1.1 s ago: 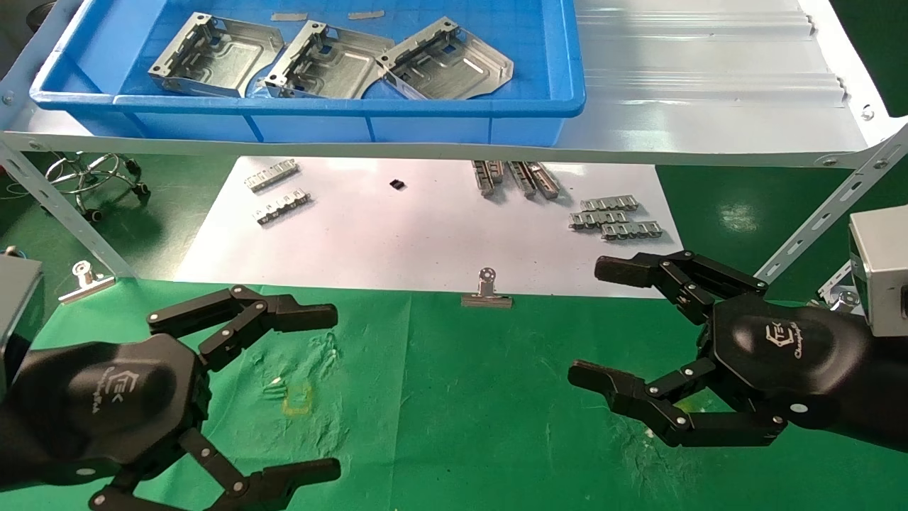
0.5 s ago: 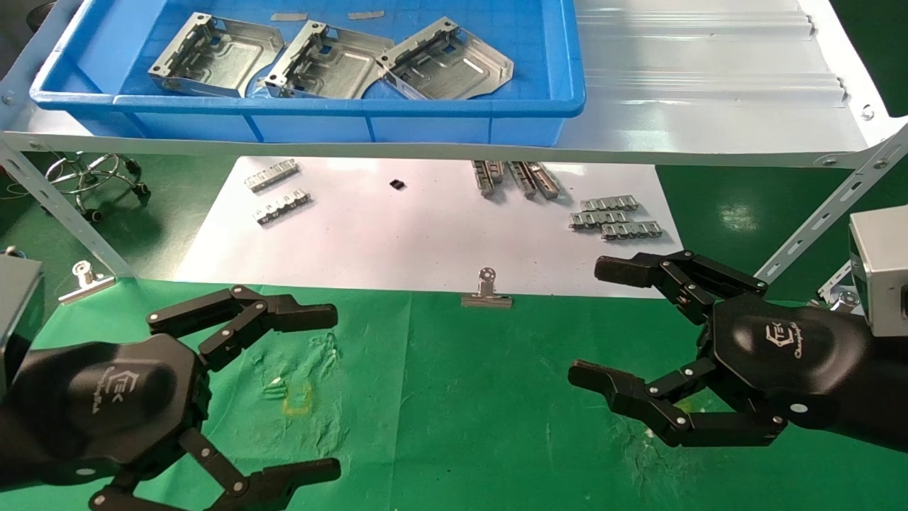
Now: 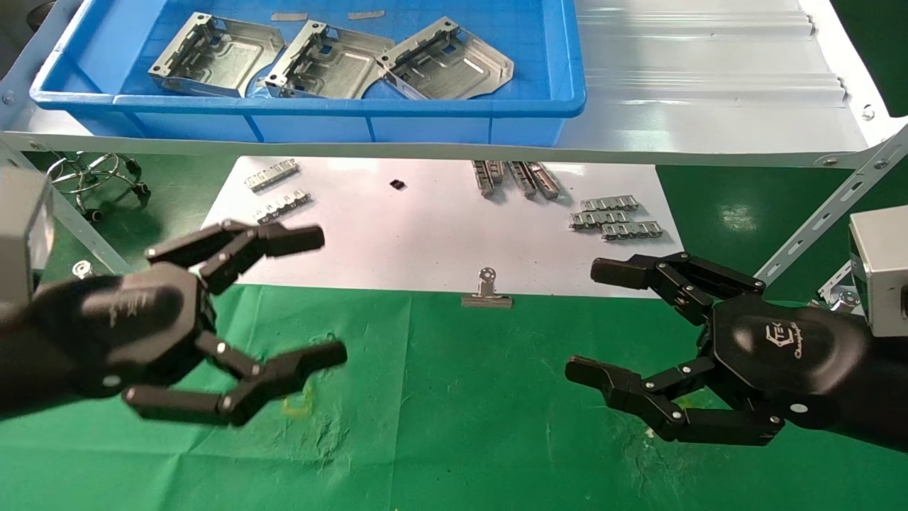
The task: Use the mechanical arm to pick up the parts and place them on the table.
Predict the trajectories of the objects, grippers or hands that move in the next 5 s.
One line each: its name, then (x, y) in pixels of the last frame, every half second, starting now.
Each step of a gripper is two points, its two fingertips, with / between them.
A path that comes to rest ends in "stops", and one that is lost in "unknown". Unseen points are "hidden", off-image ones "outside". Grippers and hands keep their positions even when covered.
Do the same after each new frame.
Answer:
silver metal bracket: (216, 55) (216, 55) (216, 55) (216, 55) (216, 55) (217, 55) (219, 54) (232, 89) (253, 149) (274, 210) (263, 372)
robot's left gripper: (348, 311)/(324, 223) (330, 109)/(285, 64) (278, 39)/(226, 12) (241, 21)/outside (231, 30)/(177, 7) (227, 36)/(189, 19) (214, 26)/(199, 18) outside outside (298, 139)/(295, 127) (302, 311)/(302, 301)
robot's right gripper: (620, 357)/(633, 279) (612, 344)/(622, 285) (606, 323)/(611, 300) (606, 313)/(607, 308) stops

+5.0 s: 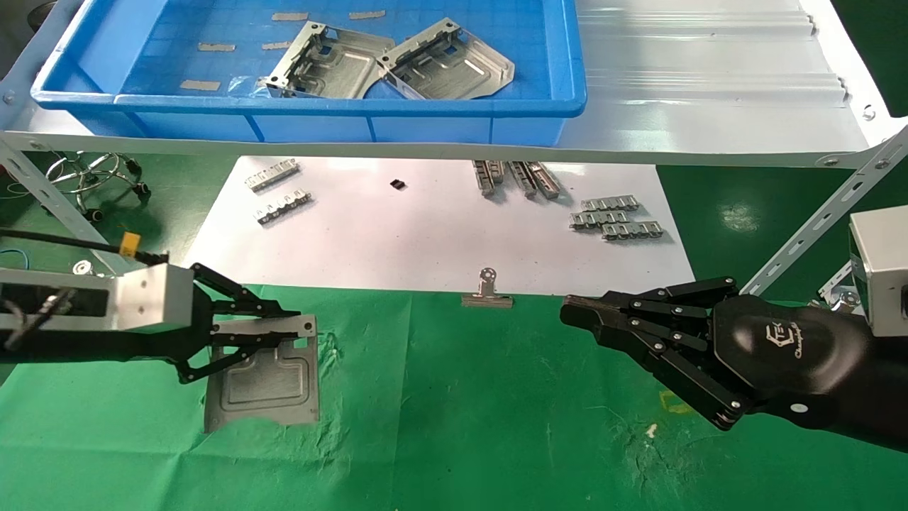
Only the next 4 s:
silver metal bracket: (263, 372) (285, 393) (285, 405) (290, 408) (296, 411) stops
robot's left gripper: (302, 311)/(302, 301) (314, 353)/(314, 344) (315, 363)/(315, 354) (316, 363)/(317, 344) (308, 383)/(308, 338) (325, 396)/(321, 324) (341, 400)/(332, 317) (350, 408)/(339, 314) (348, 425)/(339, 315)
robot's right gripper: (607, 313)/(607, 309) (607, 313)/(607, 309) (607, 313)/(607, 309) (607, 313)/(607, 309) (607, 313)/(607, 309) (607, 313)/(607, 309) (606, 319)/(609, 303) (610, 338)/(618, 289) (618, 354)/(630, 280)

